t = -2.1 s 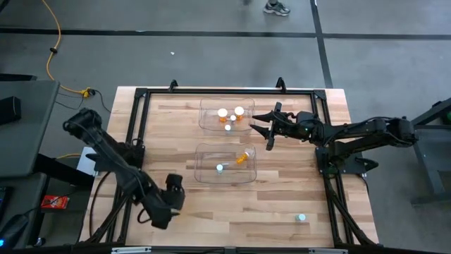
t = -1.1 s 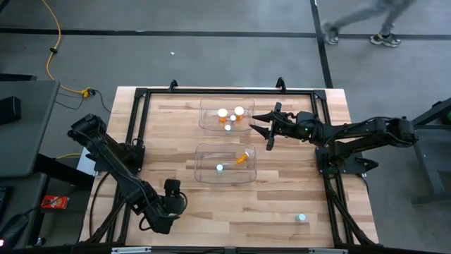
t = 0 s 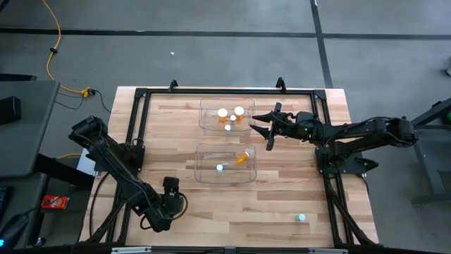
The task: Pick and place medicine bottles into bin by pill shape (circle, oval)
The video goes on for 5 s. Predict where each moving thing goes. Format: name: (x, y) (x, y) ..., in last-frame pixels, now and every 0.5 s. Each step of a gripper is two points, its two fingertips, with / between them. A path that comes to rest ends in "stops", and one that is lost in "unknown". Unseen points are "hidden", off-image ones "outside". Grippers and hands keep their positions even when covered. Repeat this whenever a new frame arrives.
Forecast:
orange pill bottle with white cap: hidden hidden hidden hidden (188, 160) (202, 139) (209, 127) (213, 120) (216, 114) (221, 122) (219, 127)
robot's left gripper: (182, 197)/(178, 212) (180, 196)/(176, 211) (181, 196)/(178, 208) (177, 193)/(174, 202) (184, 150)/(185, 162) (197, 128)/(198, 138) (204, 123)/(206, 133) (203, 116)/(207, 124) (212, 108)/(218, 115) (215, 116)/(220, 123) (214, 119)/(219, 126)

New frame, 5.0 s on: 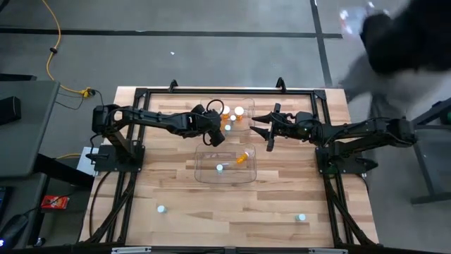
robot's left gripper: (214, 119)/(219, 126) (213, 118)/(219, 127) (210, 106)/(217, 116) (194, 121)/(197, 134) stops
robot's right gripper: (250, 126)/(251, 119) (250, 126)/(251, 119) (250, 127)/(251, 119) (250, 127)/(251, 120) (250, 126)/(251, 119) (247, 140)/(248, 132) (288, 186)/(292, 180) (299, 209)/(305, 204) (297, 216)/(303, 212) (299, 218)/(305, 213) (300, 219)/(305, 215)

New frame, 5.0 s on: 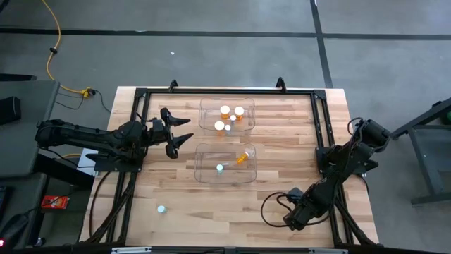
teal pill bottle: hidden hidden hidden (236, 150) (234, 152) (233, 154) (227, 162) (227, 162) (229, 165) stops
robot's right gripper: (300, 219)/(305, 215) (299, 217)/(302, 213) (274, 179)/(274, 174) (243, 154)/(243, 149) (227, 150)/(227, 145) (233, 155)/(233, 151) (234, 163)/(234, 159) (233, 162)/(234, 158) (231, 162)/(232, 154) (232, 146)/(233, 137) (247, 136)/(249, 127)

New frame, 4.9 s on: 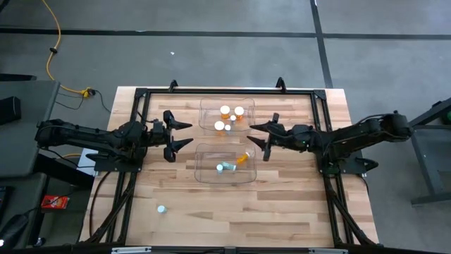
teal pill bottle: (162, 210) (162, 210) (162, 210) (162, 210) hidden hidden hidden hidden hidden (198, 163) (202, 154)
robot's left gripper: (192, 126)/(193, 139) (192, 126)/(193, 139) (195, 129)/(195, 142) (195, 178)/(190, 192) (181, 192)/(177, 206) (171, 204)/(167, 217) (164, 202)/(161, 215) (162, 206)/(160, 213) (172, 198)/(171, 203) (193, 160)/(192, 166) (198, 140)/(198, 146)

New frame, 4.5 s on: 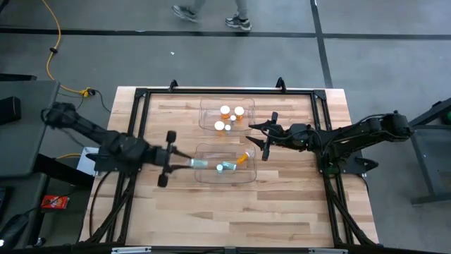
teal pill bottle: (198, 163) (202, 154) (206, 145) (214, 153) (223, 162) (224, 170) (224, 176) stops
robot's left gripper: (193, 160)/(192, 166) (198, 140)/(198, 146) (200, 141)/(199, 147) (221, 154)/(221, 159) (229, 159)/(229, 164) (227, 159)/(227, 165) (224, 146)/(225, 154) (214, 141)/(215, 148) (188, 131)/(189, 138) (173, 128)/(173, 136) (173, 128)/(173, 135)

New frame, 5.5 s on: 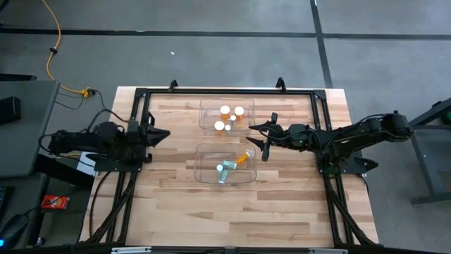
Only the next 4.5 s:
robot's left gripper: (171, 133)/(171, 134) (173, 138)/(173, 138) (177, 144)/(177, 144) stops
robot's right gripper: (246, 137)/(248, 128) (246, 136)/(249, 127) (247, 133)/(250, 124) (266, 127)/(266, 126) (278, 136)/(278, 136) (283, 140)/(283, 140) (281, 143)/(281, 143) (281, 143)/(281, 143) (281, 143)/(281, 143) (284, 141)/(284, 141)

